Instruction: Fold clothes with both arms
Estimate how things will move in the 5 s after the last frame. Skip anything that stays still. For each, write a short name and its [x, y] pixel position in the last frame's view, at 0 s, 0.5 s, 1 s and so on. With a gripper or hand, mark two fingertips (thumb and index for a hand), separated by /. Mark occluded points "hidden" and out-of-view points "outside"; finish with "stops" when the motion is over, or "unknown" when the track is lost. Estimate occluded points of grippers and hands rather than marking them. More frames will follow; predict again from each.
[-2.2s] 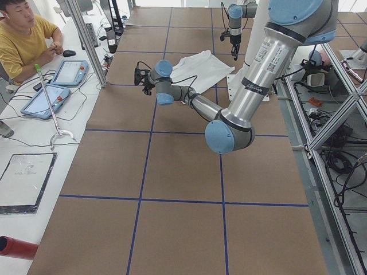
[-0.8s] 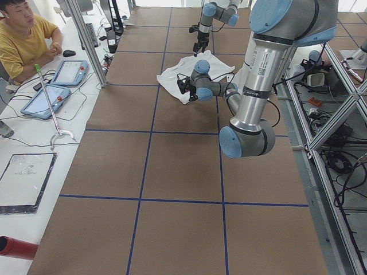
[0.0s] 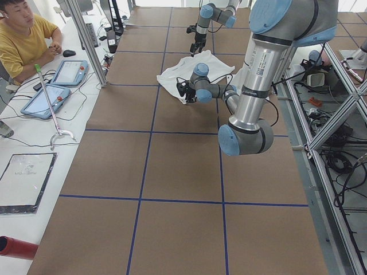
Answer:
white garment: [195, 75] [185, 80] [175, 86] [168, 89] stops
robot's left gripper: [186, 103]/[185, 100] [163, 104]/[163, 104] [134, 99]/[134, 98] [130, 97]/[129, 91] [137, 100]/[137, 94] stops
robot's right gripper: [192, 58]/[199, 54] [192, 58]/[199, 54] [191, 59]/[198, 55] [193, 65]/[199, 61] [199, 73]/[201, 67] [199, 81]/[195, 73] [200, 81]/[195, 72] [200, 82]/[195, 72] [197, 75]/[192, 65] [198, 68]/[195, 58] [198, 73]/[201, 67]

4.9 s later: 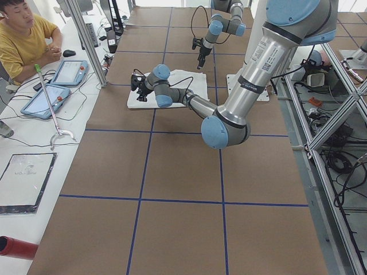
robot's left gripper: [138, 100]/[138, 94] [138, 100]/[138, 94] [138, 99]/[138, 93] [139, 101]/[139, 95] [139, 101]/[139, 95] [142, 96]/[142, 90] [169, 87]/[168, 81] [197, 97]/[194, 91] [210, 103]/[206, 97] [213, 103]/[210, 97] [213, 100]/[212, 99]
robot's right gripper: [198, 71]/[200, 64] [198, 76]/[204, 73] [197, 76]/[204, 73] [197, 76]/[204, 73] [199, 76]/[202, 75] [200, 75]/[201, 75] [201, 71]/[202, 71] [205, 71]/[205, 71] stops

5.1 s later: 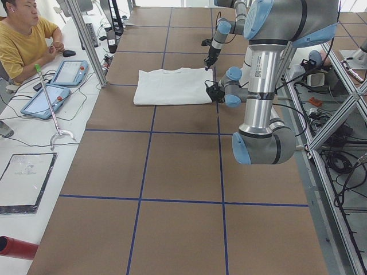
white garment: [174, 87] [179, 85] [180, 83] [177, 81] [172, 81] [168, 80] [166, 80] stops
robot's left gripper: [213, 100]/[212, 99] [215, 94]/[214, 94] [216, 80]/[216, 80] [198, 71]/[198, 70] [174, 76]/[174, 75] [161, 81]/[161, 81] [153, 87]/[153, 86] [141, 94]/[140, 88] [141, 98]/[139, 85] [141, 106]/[144, 93] [142, 129]/[149, 115]
robot's right gripper: [206, 71]/[207, 71] [212, 69]/[212, 69] [213, 59]/[213, 59] [198, 54]/[198, 54] [182, 56]/[182, 55] [170, 57]/[170, 57] [161, 63]/[162, 63] [150, 63]/[152, 63] [144, 55]/[151, 52] [152, 39]/[157, 35] [165, 21]/[167, 16]

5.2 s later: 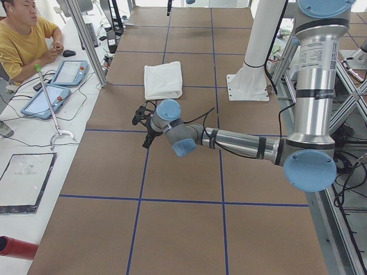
robot's left gripper: [145, 143]/[153, 128] [144, 183]/[151, 164] [144, 188]/[150, 167] [148, 187]/[158, 168] [148, 186]/[158, 168] [147, 183]/[155, 165] [146, 180]/[153, 161] [147, 183]/[154, 164] stops
robot's right gripper: [168, 17]/[169, 12] [171, 12]/[171, 8] [174, 11]/[173, 6] [179, 9]/[179, 5] [180, 7]/[180, 3] [184, 7]/[183, 3] stops

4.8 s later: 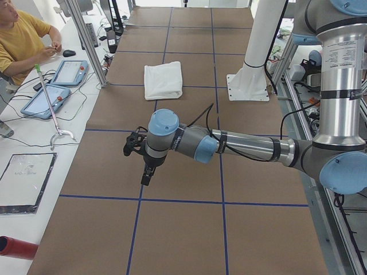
green-handled reacher tool: [53, 111] [53, 111] [53, 111] [53, 111] [53, 111] [54, 108] [55, 103] [55, 102] [55, 102] [33, 70] [19, 32]
hand on the left: [52, 47]/[57, 49] [50, 48]/[55, 51] [48, 50]/[53, 52] [42, 53]/[47, 58] [34, 58]/[38, 68] [32, 61]/[36, 71] [34, 63]/[38, 69] [34, 63]/[38, 69] [34, 62]/[38, 68] [32, 60]/[37, 65] [31, 57]/[37, 60]

